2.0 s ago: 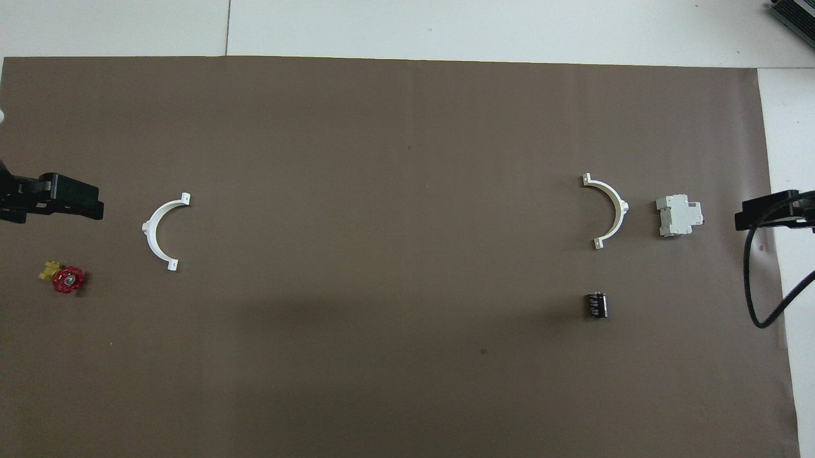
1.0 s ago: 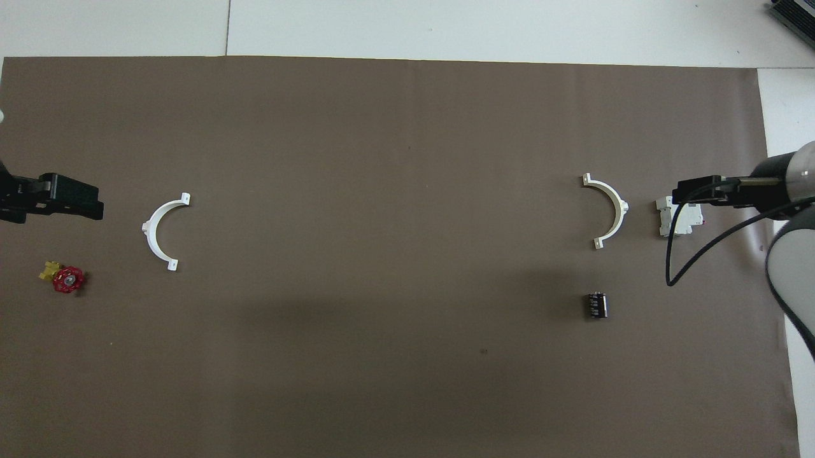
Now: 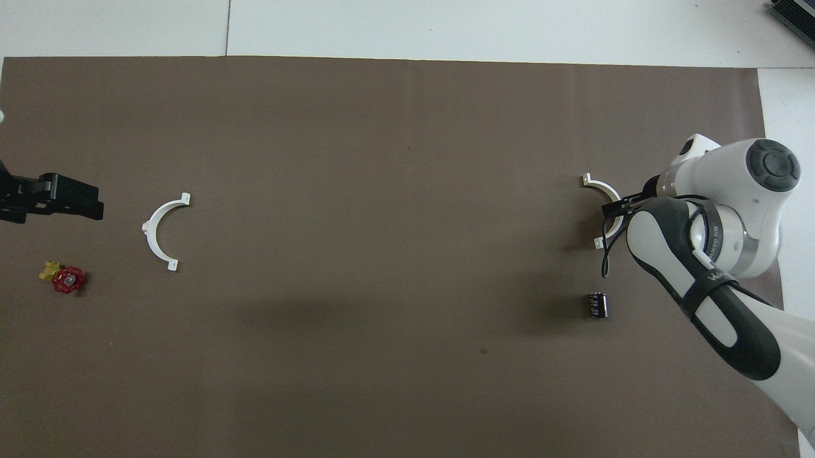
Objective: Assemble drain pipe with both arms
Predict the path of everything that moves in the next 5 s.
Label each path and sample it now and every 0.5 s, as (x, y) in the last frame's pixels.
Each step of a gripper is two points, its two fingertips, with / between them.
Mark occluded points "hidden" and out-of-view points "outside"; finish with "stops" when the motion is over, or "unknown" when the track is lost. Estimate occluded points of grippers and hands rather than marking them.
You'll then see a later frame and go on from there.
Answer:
white half-ring pipe clamp: (607, 211) (608, 209) (591, 197) (519, 191) (426, 219) (392, 239) (389, 246) stops
robot's left gripper: (90, 208)/(17, 212) (90, 208)/(16, 212) (90, 208)/(16, 212) (90, 208)/(16, 212) (90, 208)/(15, 212) (90, 208)/(15, 212) (90, 208)/(15, 212) (91, 203)/(18, 208) (98, 198)/(35, 209) (147, 208)/(99, 224) (164, 228)/(120, 243)
robot's right gripper: (647, 199)/(608, 210) (634, 206)/(611, 212) (627, 189)/(617, 191) (535, 188)/(524, 187) (437, 221)/(427, 220) (409, 237)/(399, 237) (407, 245)/(396, 245) (442, 233)/(396, 232) (577, 193)/(523, 186) (696, 203)/(640, 197) (788, 215)/(721, 211)

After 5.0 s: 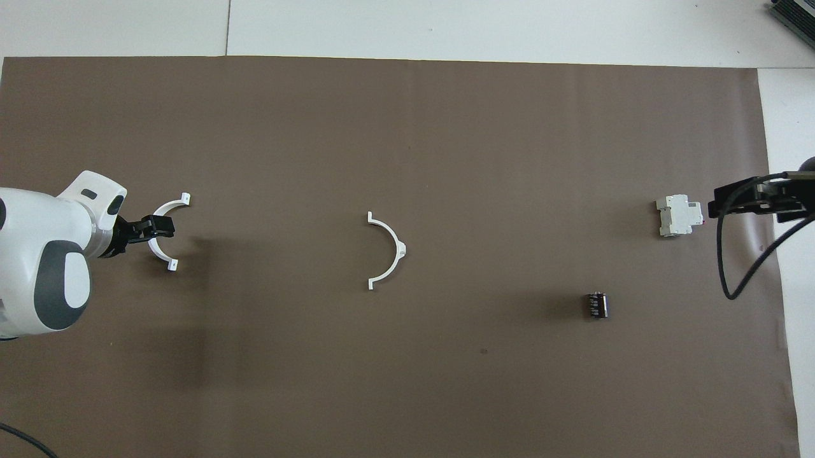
white half-ring pipe clamp: (166, 232) (166, 232) (166, 232) (166, 232) (177, 230) (202, 202) (263, 208) (321, 225) (343, 239) stops
robot's left gripper: (164, 227)/(119, 242) (173, 229)/(129, 239) (172, 227)/(127, 233) (171, 229)/(139, 233) (161, 227)/(152, 228) (211, 206)/(202, 209) (287, 219)/(279, 223) (328, 233)/(320, 237) (336, 245)/(329, 249) stops
robot's right gripper: (779, 213)/(714, 209) outside/(745, 222) outside/(743, 221) (797, 216)/(726, 221) (789, 222)/(720, 227) stops

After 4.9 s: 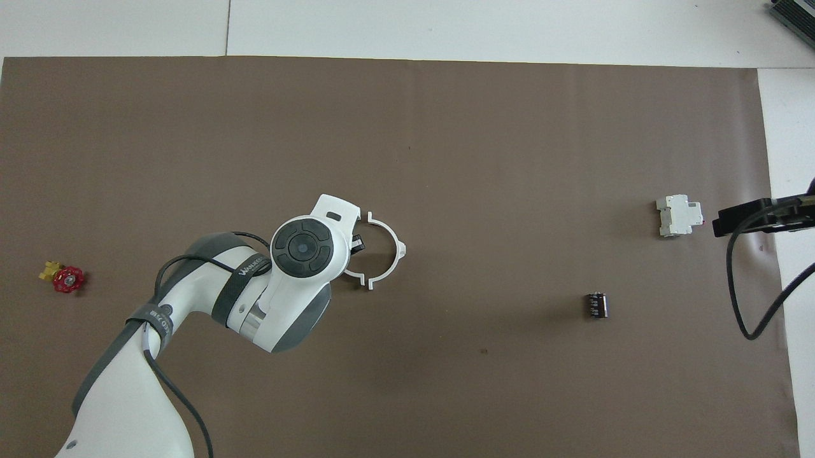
robot's left gripper: (335, 251)/(328, 254) (338, 244)/(330, 248) (336, 248)/(329, 251) (340, 252)/(333, 255) (341, 257)/(334, 260) (342, 256)/(334, 259) (344, 254)/(332, 259) (357, 248)/(316, 264) (357, 248)/(316, 263) (302, 225)/(251, 247) (124, 212)/(56, 228)

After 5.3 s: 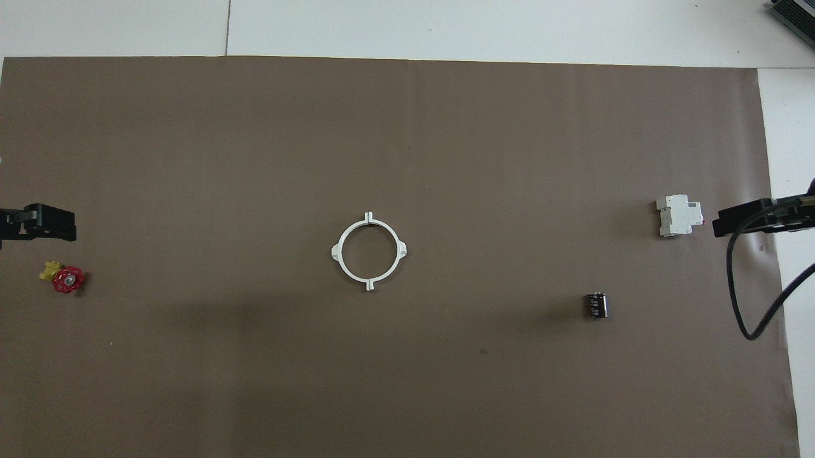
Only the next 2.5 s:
robot's left gripper: (61, 231)/outside (33, 247)/outside (59, 229)/outside (80, 229)/(6, 230) (71, 226)/outside (72, 226)/outside

